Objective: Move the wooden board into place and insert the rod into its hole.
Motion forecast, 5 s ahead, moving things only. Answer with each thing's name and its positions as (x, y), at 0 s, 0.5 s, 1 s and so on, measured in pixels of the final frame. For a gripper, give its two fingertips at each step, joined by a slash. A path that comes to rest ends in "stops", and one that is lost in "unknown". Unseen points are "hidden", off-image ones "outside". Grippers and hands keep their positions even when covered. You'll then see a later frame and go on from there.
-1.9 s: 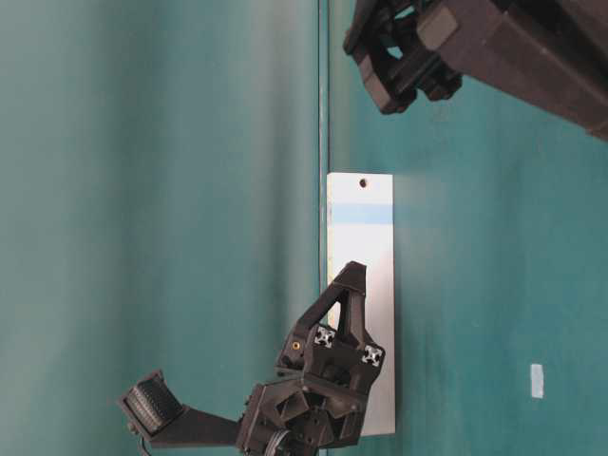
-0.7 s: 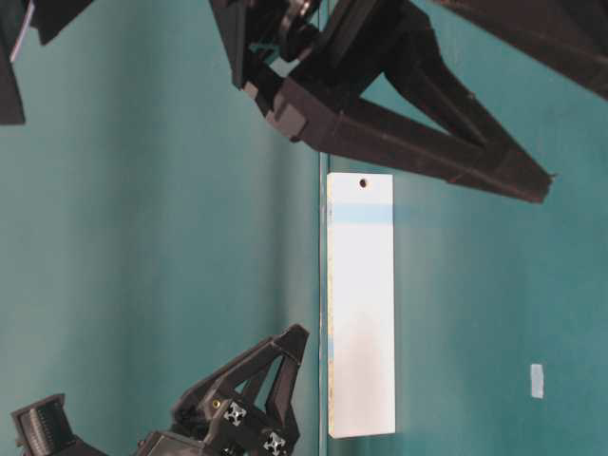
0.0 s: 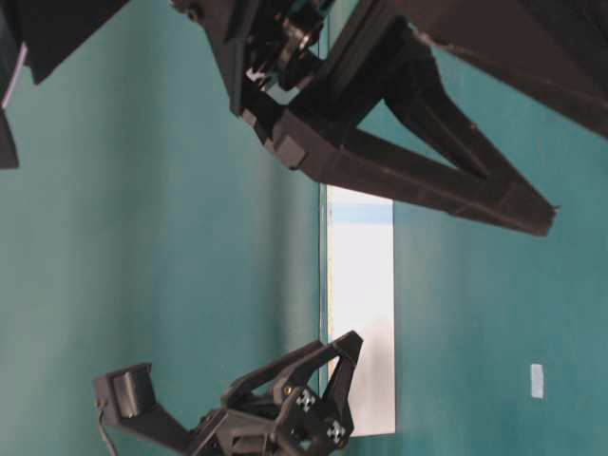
white wooden board: (361, 304) (361, 304) (359, 305) (318, 290) (320, 239) (403, 195) (431, 184) (450, 192) (457, 197) (475, 191) (484, 185)
left gripper: (357, 334)/(321, 344) (389, 323)/(366, 331) (387, 323)/(377, 326) (348, 308)/(339, 312) (356, 269)/(348, 277) (447, 225)/(434, 236) (477, 213)/(463, 226) (496, 223)/(481, 234) (502, 230)/(487, 241) (521, 222)/(504, 234) (532, 215)/(515, 228)
right gripper: (551, 221)/(606, 160) (553, 215)/(606, 153) (556, 208)/(606, 146) (559, 201)/(606, 137) (560, 199)/(606, 135) (564, 196)/(606, 129) (564, 194)/(606, 127) (564, 194)/(606, 127) (564, 194)/(606, 127) (564, 194)/(606, 127) (570, 193)/(606, 126)

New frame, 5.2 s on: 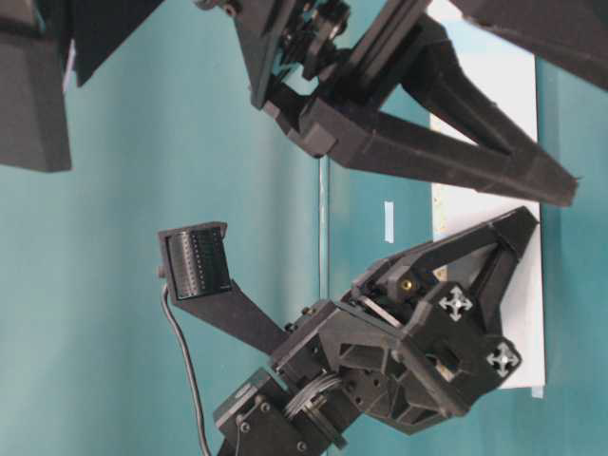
left gripper: (534, 213)/(517, 226) (536, 220)/(519, 232) (538, 233)/(499, 245) (534, 266)/(474, 273) (519, 312)/(466, 309) (504, 356)/(458, 344) stops
right gripper: (574, 192)/(606, 124) (564, 199)/(606, 133) (561, 196)/(606, 133) (558, 191)/(606, 133) outside outside outside outside outside outside outside

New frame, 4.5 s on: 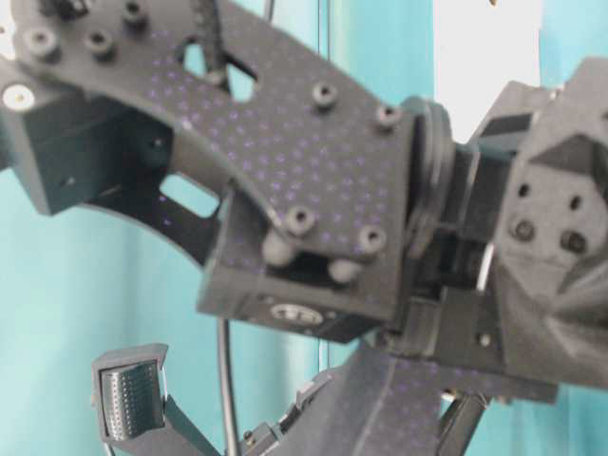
small wooden rod: hidden hidden hidden (330, 176) (286, 163) (298, 130) (334, 67) (351, 27) (384, 54) (415, 57) (424, 56)
left gripper: (504, 352)/(458, 344) (504, 352)/(458, 344) (504, 352)/(458, 344) (504, 352)/(458, 344) (518, 332)/(467, 327) (541, 292)/(493, 295) (533, 285)/(513, 292) stops
right gripper: outside outside outside (310, 209)/(315, 198) (259, 193)/(270, 182) (268, 160)/(281, 149) (304, 93)/(317, 83) (321, 49)/(334, 40) (353, 74)/(366, 66) (384, 78)/(397, 69) (393, 78)/(407, 68)

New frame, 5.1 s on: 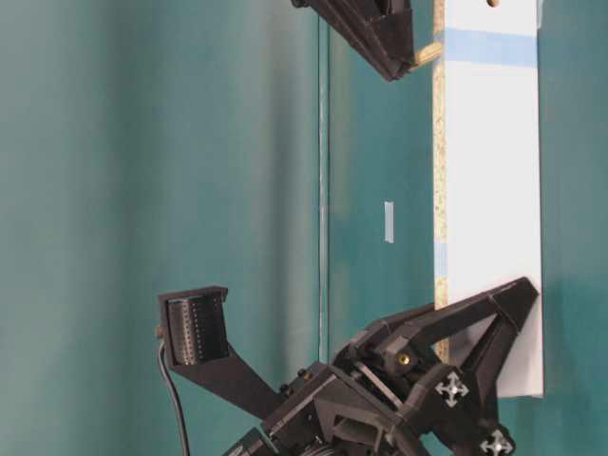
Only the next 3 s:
small wooden rod: (425, 56) (431, 51) (438, 47) stops
left gripper: (533, 285)/(513, 292) (529, 283)/(510, 290) (525, 281)/(506, 289) (525, 281)/(506, 289) (525, 281)/(506, 289) (526, 285)/(501, 292) (528, 299)/(480, 300)
right gripper: (394, 78)/(408, 68) (405, 69)/(419, 58) (416, 60)/(430, 49) (409, 67)/(434, 49) (390, 64)/(423, 40) (336, 27)/(367, 2) (334, 25)/(366, 0)

